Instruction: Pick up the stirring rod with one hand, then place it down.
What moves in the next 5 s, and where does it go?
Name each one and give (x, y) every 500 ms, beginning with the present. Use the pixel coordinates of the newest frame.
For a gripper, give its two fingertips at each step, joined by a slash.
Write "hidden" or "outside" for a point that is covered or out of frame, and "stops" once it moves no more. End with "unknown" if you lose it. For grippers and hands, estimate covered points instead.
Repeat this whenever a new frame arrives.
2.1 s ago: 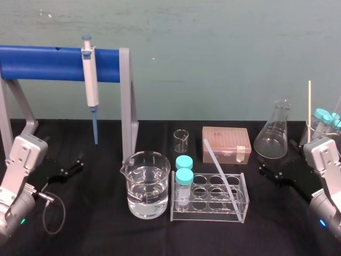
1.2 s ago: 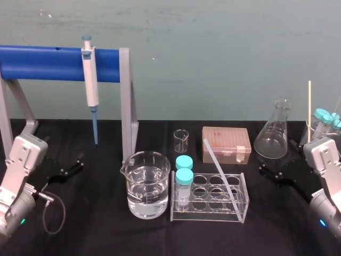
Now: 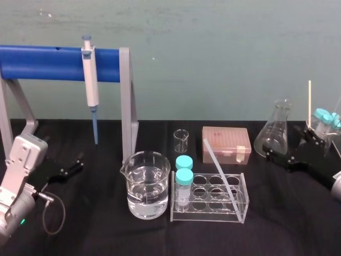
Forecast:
white translucent stirring rod: (223, 180) (223, 180) (223, 180) (223, 180) (223, 180) (223, 180) (223, 180) (223, 177) (225, 169) (233, 155) (237, 136)
robot's right gripper: (263, 146)/(290, 131) (232, 162)/(253, 143) (207, 176)/(226, 154) (199, 175)/(220, 154) (198, 174)/(219, 154) (200, 171)/(216, 156) (205, 167)/(212, 161) (209, 165)/(211, 163) (211, 156)/(213, 154) (225, 140)/(227, 138) (237, 101)/(239, 99)

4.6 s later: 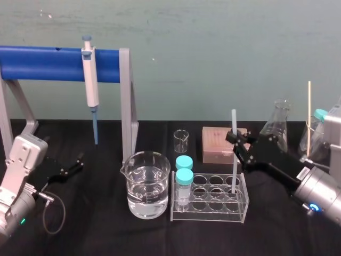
white translucent stirring rod: (234, 151) (238, 133) (242, 114) (244, 107) (245, 109) (244, 110) (244, 110) (243, 110) (243, 115) (245, 124) (245, 134)
robot's right gripper: (227, 136)/(229, 134) (237, 96)/(240, 94) (238, 90)/(240, 88) (238, 92)/(240, 90) (239, 93)/(241, 91) (238, 94)/(240, 93) (237, 95)/(240, 93) (237, 94)/(239, 92) (236, 94)/(238, 92) (236, 95)/(238, 93) (239, 125)/(241, 123)

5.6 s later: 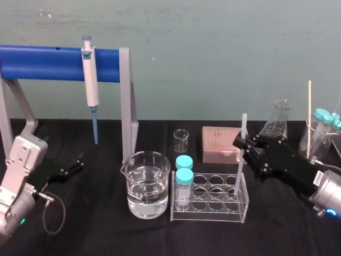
white translucent stirring rod: (241, 155) (236, 159) (233, 167) (233, 173) (231, 174) (230, 174) (234, 173) (235, 175) (235, 178) stops
robot's right gripper: (235, 140)/(237, 138) (230, 145)/(232, 143) (226, 153)/(228, 151) (224, 161)/(226, 159) (224, 161)/(226, 159) (218, 164)/(228, 153) (214, 169)/(232, 149) (220, 166)/(240, 147) (241, 168)/(264, 153) (268, 154)/(297, 146) (264, 158)/(292, 151)

